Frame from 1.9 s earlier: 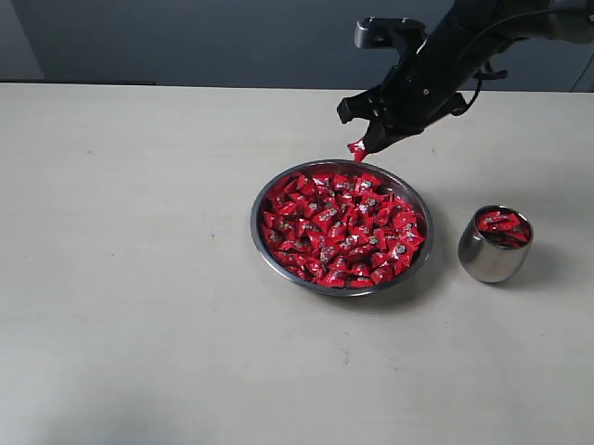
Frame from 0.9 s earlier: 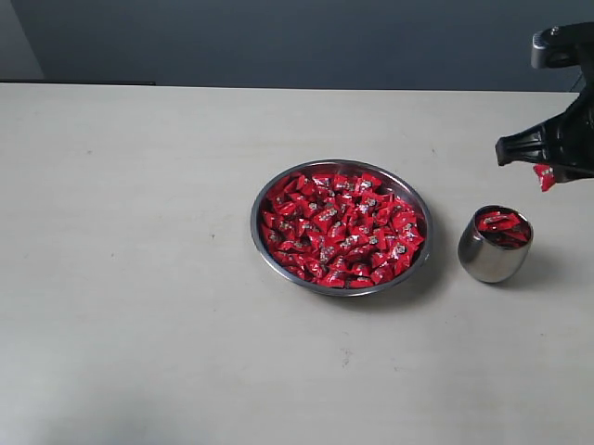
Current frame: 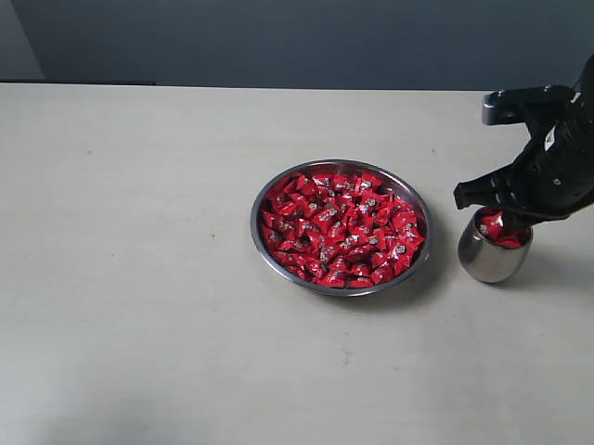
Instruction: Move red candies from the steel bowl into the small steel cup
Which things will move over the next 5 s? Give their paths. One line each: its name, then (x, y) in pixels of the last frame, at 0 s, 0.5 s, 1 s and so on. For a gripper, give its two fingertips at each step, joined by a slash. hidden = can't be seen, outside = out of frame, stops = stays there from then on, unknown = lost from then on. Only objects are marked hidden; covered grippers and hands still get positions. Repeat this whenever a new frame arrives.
robot's right gripper: (511, 224)/(511, 224) (505, 233)/(506, 233) (505, 229)/(506, 229) (491, 230)/(522, 227) (493, 223)/(525, 220) (499, 173)/(532, 170) (467, 158)/(498, 157) (412, 149)/(438, 150) (333, 159)/(355, 158) (300, 182)/(320, 173) (306, 188)/(324, 179)

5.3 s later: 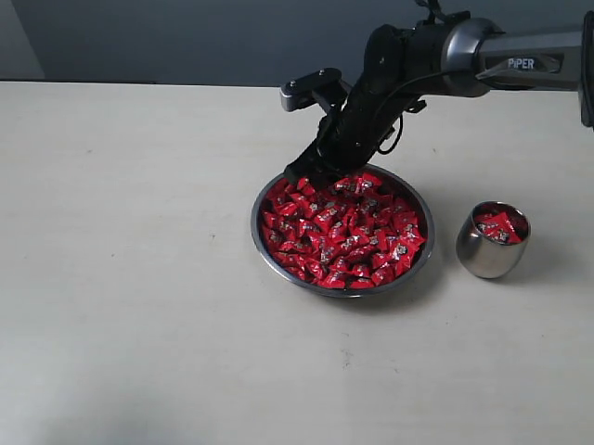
red wrapped candy: (325, 188) (326, 193) (326, 190) (326, 186) (328, 192) (329, 192) (330, 189) (333, 168) (400, 136) (486, 175) (493, 203)
robot's right gripper: (314, 187)/(322, 183) (319, 197)/(323, 195) (327, 183)/(327, 183) (305, 182)/(323, 174) (305, 196)/(324, 187) (311, 194)/(329, 184) (325, 187)/(325, 187) (326, 158)/(327, 158) (379, 121)/(379, 121) (503, 153)/(503, 153) (494, 182)/(494, 182)

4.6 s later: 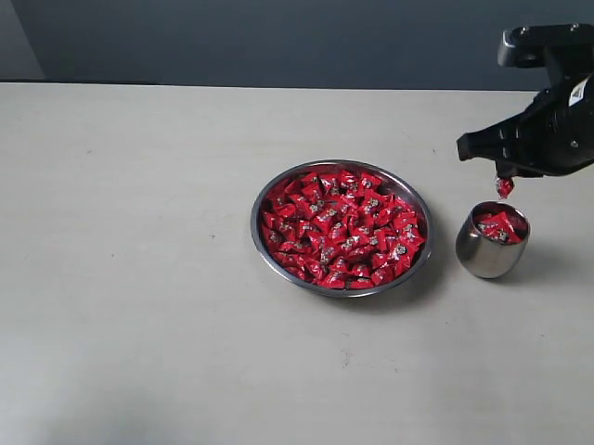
red wrapped candy: (504, 186) (490, 207) (494, 209) (502, 211) (502, 217) (495, 219) (487, 221) (482, 220) stops
robot's right gripper: (503, 167)/(503, 167) (491, 189)/(491, 189) (491, 192)/(492, 192) (510, 194)/(510, 194) (504, 204)/(505, 204) (499, 202)/(499, 202) (492, 206)/(493, 206) (482, 207)/(510, 210) (491, 177)/(520, 179) (539, 99)/(539, 99) (551, 123)/(551, 123)

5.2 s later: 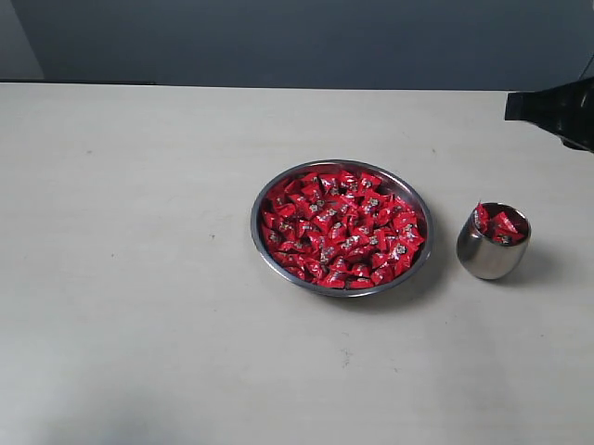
robot's right gripper: (553, 114)/(553, 114) (543, 117)/(543, 117) (541, 110)/(541, 110) outside outside outside outside outside stops

